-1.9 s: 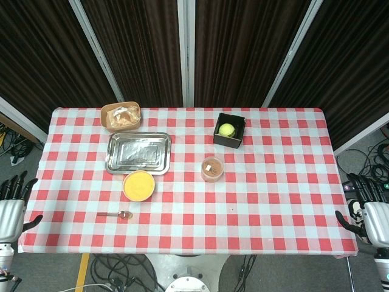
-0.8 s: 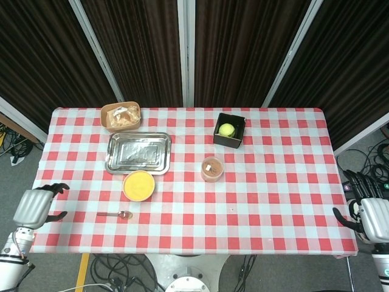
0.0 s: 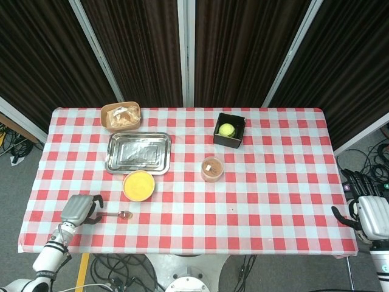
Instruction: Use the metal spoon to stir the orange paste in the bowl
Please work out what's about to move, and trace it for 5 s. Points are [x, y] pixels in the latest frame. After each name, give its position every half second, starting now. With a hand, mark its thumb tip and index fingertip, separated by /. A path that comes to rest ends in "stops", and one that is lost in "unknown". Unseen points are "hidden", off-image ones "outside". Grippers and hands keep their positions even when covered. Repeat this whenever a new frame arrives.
metal spoon: [114, 214] [114, 214] [114, 215] [113, 201] [121, 187] [127, 185] [128, 186] [129, 186] [130, 187] [130, 187] [128, 181]
left robot hand: [101, 217]/[102, 206] [108, 217]/[109, 210] [108, 216]/[109, 211] [104, 202]/[106, 196] [110, 187]/[112, 181] [116, 183]/[119, 178] [119, 185]/[122, 178] [119, 186]/[123, 179] [119, 187]/[123, 180] [120, 186]/[123, 181] [117, 180]/[120, 175]
right robot hand: [332, 207]/[342, 170] [333, 207]/[343, 170] [333, 207]/[343, 170] [335, 206]/[345, 169] [337, 206]/[348, 169] [338, 206]/[348, 169] stops

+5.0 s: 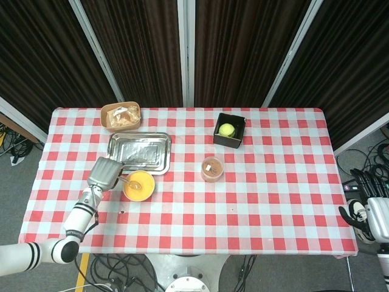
left robot hand: [117, 180]/[120, 175] [121, 176]/[125, 172] [126, 178]/[131, 173] [128, 181]/[133, 175] [125, 180]/[130, 174] [125, 177]/[130, 172] [128, 180]/[133, 174] [127, 183]/[132, 178] [122, 180]/[127, 174] [125, 175]/[132, 168] [129, 178]/[137, 169]

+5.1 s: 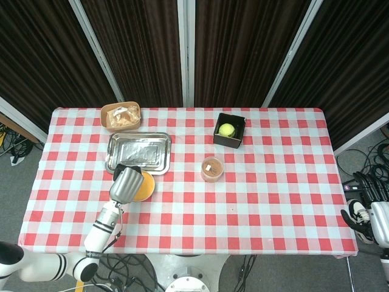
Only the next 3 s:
metal spoon: [135, 181] [134, 181] [135, 178] [135, 177] [137, 175] [142, 171] [141, 153]
left robot hand: [129, 179]/[137, 170] [129, 178]/[136, 170] [129, 174]/[136, 166] [129, 174]/[136, 165] [131, 172]/[139, 164] [133, 169]/[139, 164] [130, 156]/[133, 150]

